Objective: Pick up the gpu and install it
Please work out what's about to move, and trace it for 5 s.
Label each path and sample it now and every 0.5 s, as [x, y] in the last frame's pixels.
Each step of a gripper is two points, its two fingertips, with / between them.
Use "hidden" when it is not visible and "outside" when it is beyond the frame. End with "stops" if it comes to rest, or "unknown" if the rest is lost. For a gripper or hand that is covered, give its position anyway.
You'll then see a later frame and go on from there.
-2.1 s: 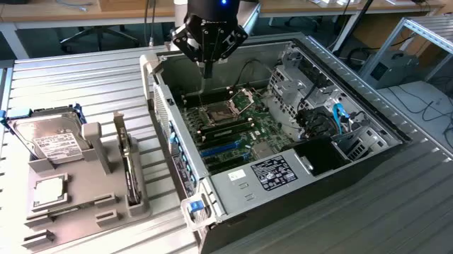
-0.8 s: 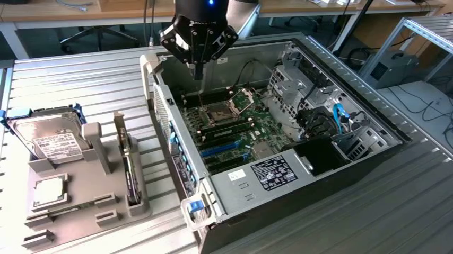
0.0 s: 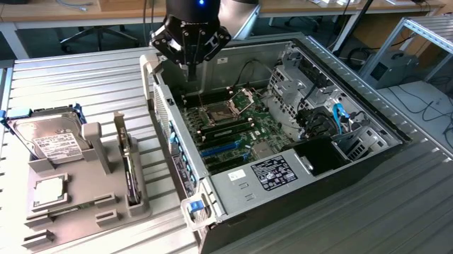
gripper: [191, 78]/[191, 78] [189, 78]/[188, 78] [186, 79]/[186, 79] [184, 79]/[183, 79] [182, 80]/[181, 80] [177, 80]/[177, 80] [164, 83]/[164, 83] [160, 83]/[160, 83] [159, 84]/[159, 84] stops

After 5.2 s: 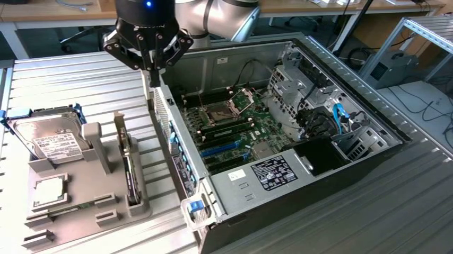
gripper: [156, 84]/[155, 84] [155, 84]/[154, 84] [153, 85]/[153, 85] [152, 85]/[151, 85] [150, 85]/[150, 85] [149, 85]/[148, 86] [147, 86]/[147, 86] [146, 86]/[145, 86] [144, 86]/[144, 86] stops

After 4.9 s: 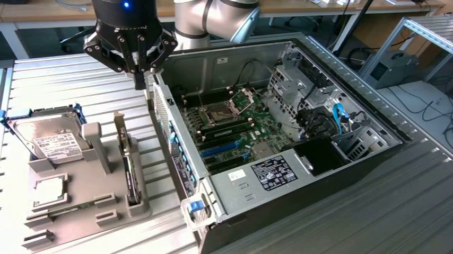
gripper: [142, 87]/[141, 87] [139, 87]/[139, 87] [136, 88]/[136, 88] [133, 88]/[132, 88] [131, 89]/[130, 89] [131, 89]/[130, 89] [131, 90]/[131, 90] [132, 92]/[131, 92] stops

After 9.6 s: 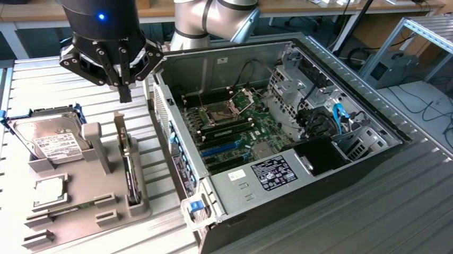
gripper: [127, 99]/[127, 100] [127, 100]/[126, 100] [126, 101]/[125, 101] [125, 101]/[125, 101] [125, 102]/[124, 102] [124, 102]/[123, 102] [123, 103]/[123, 103] [122, 103]/[122, 103] [121, 104]/[120, 104] stops

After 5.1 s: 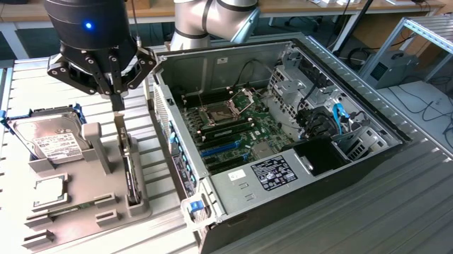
gripper: [120, 107]/[120, 107] [121, 109]/[120, 109] [121, 111]/[121, 111] [121, 112]/[121, 112] [122, 113]/[121, 114] [122, 115]/[122, 115] [122, 116]/[122, 116] [123, 117]/[122, 117] [123, 118]/[123, 118] [123, 119]/[123, 119] [124, 122]/[124, 122]

